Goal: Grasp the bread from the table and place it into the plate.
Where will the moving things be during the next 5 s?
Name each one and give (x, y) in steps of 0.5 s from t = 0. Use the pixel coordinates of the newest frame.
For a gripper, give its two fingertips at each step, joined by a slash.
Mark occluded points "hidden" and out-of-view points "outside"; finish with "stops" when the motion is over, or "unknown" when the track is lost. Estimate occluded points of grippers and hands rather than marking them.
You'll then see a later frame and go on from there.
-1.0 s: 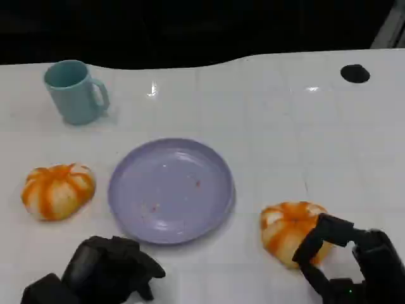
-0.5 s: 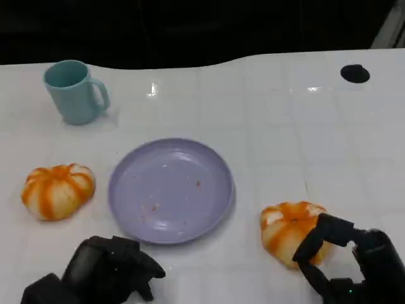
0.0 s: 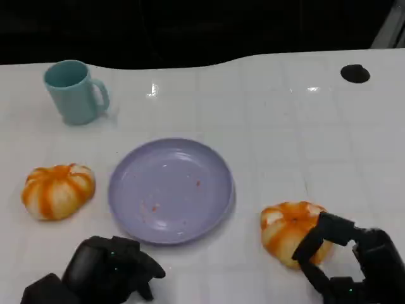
orange-striped bread roll: (296, 234) (296, 234) (296, 234) (296, 234) (295, 234) (289, 230) (277, 216) (241, 189) (203, 178) (180, 181) (168, 203)
right gripper: (299, 262)/(293, 258) (295, 257)/(271, 219) (302, 278)/(263, 203) (307, 277)/(265, 209) (304, 271)/(269, 213) (288, 258)/(265, 219) (272, 246)/(257, 206) (236, 221)/(223, 178) (202, 207)/(185, 164) (186, 205)/(165, 152) (186, 209)/(166, 148)

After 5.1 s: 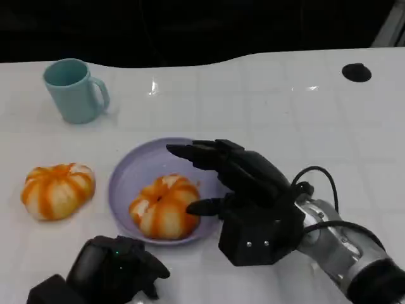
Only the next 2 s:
right gripper: (186, 210)/(166, 147) (215, 220)/(198, 156) (269, 237)/(258, 232) (284, 249)/(273, 246) (298, 262)/(288, 260)

